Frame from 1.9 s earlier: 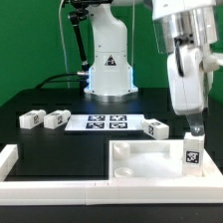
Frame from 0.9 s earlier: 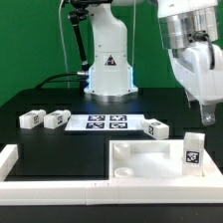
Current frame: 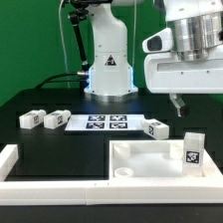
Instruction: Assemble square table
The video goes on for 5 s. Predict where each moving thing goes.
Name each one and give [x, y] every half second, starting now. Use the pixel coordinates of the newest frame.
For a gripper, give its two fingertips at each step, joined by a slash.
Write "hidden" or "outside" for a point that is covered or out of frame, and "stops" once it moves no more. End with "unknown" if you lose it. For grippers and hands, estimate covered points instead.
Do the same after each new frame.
white tagged table leg: [156, 129] [156, 129] [156, 129] [156, 129] [156, 129] [156, 129] [156, 129] [156, 129] [156, 127] [155, 123] [154, 120]
gripper: [188, 116]/outside [184, 118]/[221, 116] [181, 122]/[216, 118] [178, 123]/[209, 117] [171, 125]/[197, 120] [166, 123]/[192, 117] [159, 129]/[183, 124] [154, 130]/[178, 125] [150, 130]/[174, 126] [156, 129]/[167, 128] [155, 128]/[166, 127]

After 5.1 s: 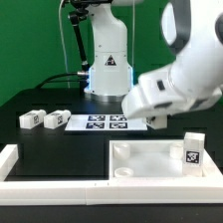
white tagged table leg: [154, 119] [145, 103] [136, 107] [123, 106] [103, 123] [102, 127] [118, 138] [127, 146] [126, 150] [125, 152] [124, 154]
gripper: [153, 121]/[165, 119] [142, 101]/[155, 99] [128, 100]/[143, 98] [114, 94]/[131, 93] [96, 108]/[115, 108] [94, 111]/[113, 112] [119, 122]/[138, 122] [116, 129]/[134, 130] [120, 135]/[138, 136] [118, 138]/[136, 139] [107, 138]/[147, 140]

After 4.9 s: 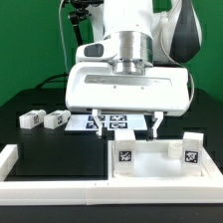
gripper: [107, 138]/[146, 140] [107, 138]/[147, 140] [100, 140]/[142, 138] [100, 148]/[142, 142] [103, 151]/[135, 147] [108, 149]/[127, 148] [117, 148]/[131, 151] [118, 147]/[123, 152] [114, 146]/[143, 151] [108, 149]/[148, 150] [106, 152]/[138, 150]

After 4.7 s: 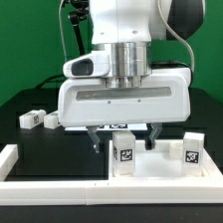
gripper: [105, 151]/[145, 149] [112, 152]/[132, 151] [114, 151]/[131, 153] [124, 149]/[128, 155] [121, 148]/[133, 158] [113, 150]/[141, 158] [107, 152]/[146, 153] [118, 152]/[135, 153] [121, 151]/[130, 156] [128, 151]/[129, 158] [119, 148]/[140, 159]

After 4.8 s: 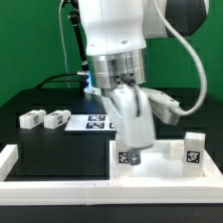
gripper: [127, 150]/[132, 160] [114, 149]/[143, 157] [103, 153]/[143, 153] [114, 153]/[132, 155] [115, 151]/[127, 155] [123, 150]/[125, 157] [125, 150]/[122, 158] [127, 147]/[120, 162] [147, 131]/[144, 147] [158, 126]/[159, 142] [156, 129]/[158, 141]

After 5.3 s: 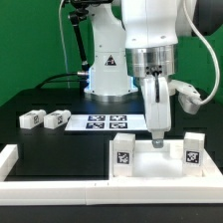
white square tabletop: [155, 163] [155, 163] [155, 163] [155, 163] [150, 160] [145, 157] [138, 155] [127, 153] [126, 150] [131, 149] [134, 149]
white tagged table leg: [193, 155] [193, 155] [193, 155] [194, 155] [189, 149] [184, 143] [178, 137] [168, 129] [158, 122] [150, 119] [145, 118]
white tagged table leg: [124, 156] [124, 156] [124, 156] [125, 156] [125, 154] [126, 151] [128, 149] [141, 147] [157, 140] [166, 136] [171, 133]
gripper: [156, 132]/[159, 145] [152, 134]/[157, 146] [145, 142]/[150, 156] [146, 148]/[147, 150] [146, 148]/[146, 150] [135, 143]/[136, 144] [117, 143]/[118, 144] [96, 145]/[98, 145] [89, 145]/[91, 145] [86, 149]/[89, 148] [93, 154]/[96, 154]

